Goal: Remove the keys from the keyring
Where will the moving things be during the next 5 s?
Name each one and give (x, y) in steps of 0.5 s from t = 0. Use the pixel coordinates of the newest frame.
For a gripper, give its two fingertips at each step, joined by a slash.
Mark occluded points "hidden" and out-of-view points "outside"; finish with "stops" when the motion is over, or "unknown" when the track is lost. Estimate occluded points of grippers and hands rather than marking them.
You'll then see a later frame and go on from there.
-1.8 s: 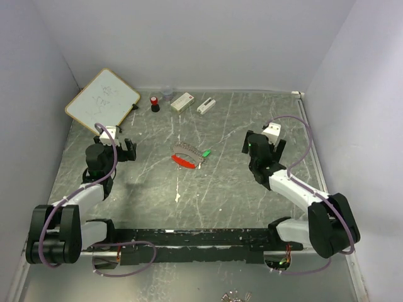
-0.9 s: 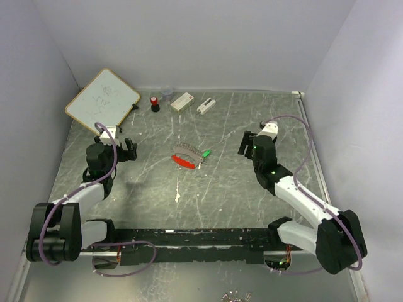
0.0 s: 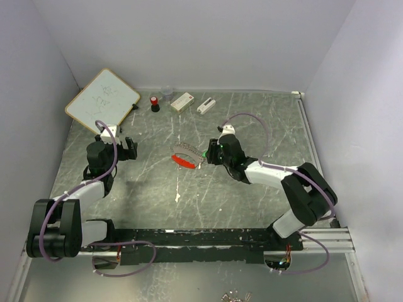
metal key holder with red handle: (187, 155) (187, 155) (187, 155) (187, 155) (187, 155) (187, 155) (188, 155) (205, 141) (184, 143) (185, 150) (191, 158)
green key tag: (207, 153) hidden (207, 153) hidden hidden hidden hidden (195, 119) (187, 120) (184, 125) (183, 130)
robot's left gripper: (118, 141)/(137, 143) (118, 141)/(137, 143) (119, 142)/(138, 144) (119, 141)/(138, 144) (120, 141)/(139, 144) (121, 141)/(139, 144) (121, 141)/(139, 144) (133, 141)/(149, 147) (159, 133)/(171, 147) (175, 137)/(184, 156) (180, 138)/(185, 159)
robot's right gripper: (206, 154)/(213, 153) (202, 153)/(211, 153) (205, 151)/(210, 151) (204, 151)/(211, 153) (203, 152)/(210, 154) (204, 152)/(206, 152) (205, 151)/(206, 151) (195, 122)/(195, 122) (188, 122)/(188, 122) (186, 125)/(186, 124) (183, 132)/(183, 132)

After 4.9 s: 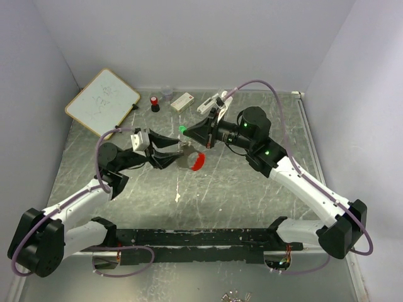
metal key holder with red handle: (190, 157) (192, 160) (193, 161) (193, 161) (192, 161) (188, 157) (186, 159) (181, 157) (174, 144) (172, 144) (173, 148)
green key tag: (183, 130) (179, 134) (175, 137) (173, 137) (172, 138) (173, 136) (173, 137) (175, 137) (174, 139) (176, 142) (179, 144)
robot's left gripper: (180, 141)/(184, 154) (183, 141)/(186, 165) (185, 149)/(186, 159) (186, 151)/(186, 158) (186, 155)/(186, 155) (182, 150)/(182, 150) (184, 148)/(185, 152) (181, 144)/(181, 144) (169, 130)/(169, 130) (170, 133)/(170, 133) (174, 136)/(174, 136)
robot's right gripper: (184, 132)/(184, 131) (180, 136)/(180, 135) (176, 138)/(177, 138) (173, 141)/(173, 140) (173, 140)/(173, 139) (174, 138)/(175, 137) (173, 139)/(174, 139) (175, 140)/(175, 139) (187, 144)/(189, 140) (182, 144)/(184, 141) (179, 146)/(181, 143)

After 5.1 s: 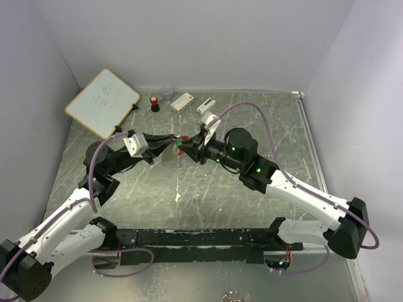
robot's right gripper: (179, 146)/(181, 142) (178, 141)/(180, 137) (177, 139)/(179, 136) (176, 140)/(178, 137) (176, 137)/(177, 136) (179, 133)/(179, 132) (182, 129)/(182, 128) (180, 135)/(184, 131) (178, 147)/(183, 140) (175, 147)/(180, 140) (176, 150)/(180, 144)

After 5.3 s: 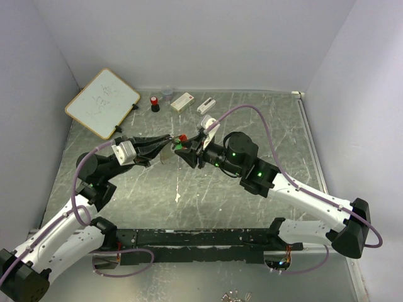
metal key holder with red handle: (172, 147) (171, 147) (171, 148) (172, 148) (176, 150) (188, 149) (188, 150) (188, 150) (189, 151) (187, 154) (186, 153)
robot's left gripper: (170, 136)/(170, 137) (170, 136)/(170, 137) (170, 136)/(170, 137) (171, 136)/(171, 137) (172, 136)/(174, 140) (173, 134)/(176, 140) (176, 133)/(178, 138) (176, 133)/(178, 137) (180, 133)/(182, 139) (180, 132)/(182, 138) (182, 132)/(183, 134)
robot's right gripper: (175, 150)/(180, 143) (171, 148)/(174, 143) (171, 141)/(172, 140) (177, 141)/(178, 140) (182, 138)/(183, 137) stops

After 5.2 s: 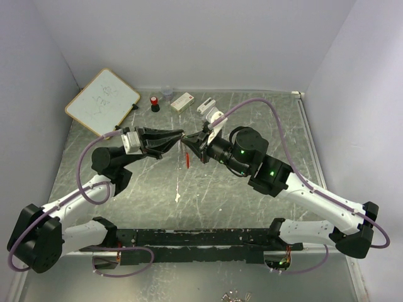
metal key holder with red handle: (185, 152) (184, 150) (185, 146) (188, 145) (193, 143) (195, 142) (193, 153) (190, 159) (184, 160) (185, 161) (188, 161)
robot's left gripper: (182, 131)/(183, 133) (181, 131)/(181, 131) (178, 133)/(178, 133) (179, 138)/(179, 138) (180, 136)/(180, 136) (179, 135)/(179, 135) (183, 136)/(183, 139) (183, 142)/(184, 146) (182, 142)/(183, 149) (183, 141)/(185, 147) (186, 141)/(187, 146)
robot's right gripper: (182, 138)/(183, 137) (181, 138)/(182, 137) (186, 137)/(187, 136) (189, 139)/(190, 138) (194, 131)/(195, 130) (191, 125)/(191, 124) (188, 137)/(189, 136) (187, 145)/(187, 144) stops

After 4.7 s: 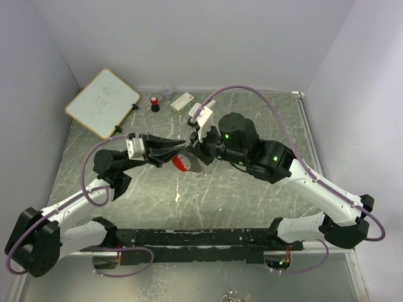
metal key holder with red handle: (188, 162) (187, 161) (180, 160) (185, 163) (181, 161) (178, 159) (175, 159) (170, 157) stops
robot's left gripper: (185, 141)/(186, 146) (187, 143)/(188, 146) (184, 144)/(184, 144) (182, 144)/(182, 144) (183, 143)/(183, 143) (180, 142)/(180, 142) (179, 141)/(179, 141) (176, 141)/(176, 141) (174, 140)/(174, 140) (172, 135)/(172, 135) (171, 134)/(171, 134)
robot's right gripper: (186, 147)/(187, 146) (186, 147)/(187, 146) (188, 148)/(188, 147) (189, 152)/(190, 151) (185, 155)/(186, 154) (179, 154)/(180, 153) (178, 155)/(178, 154) (172, 152)/(173, 152) (170, 153)/(171, 153) (171, 153)/(172, 152) (173, 151)/(173, 150)

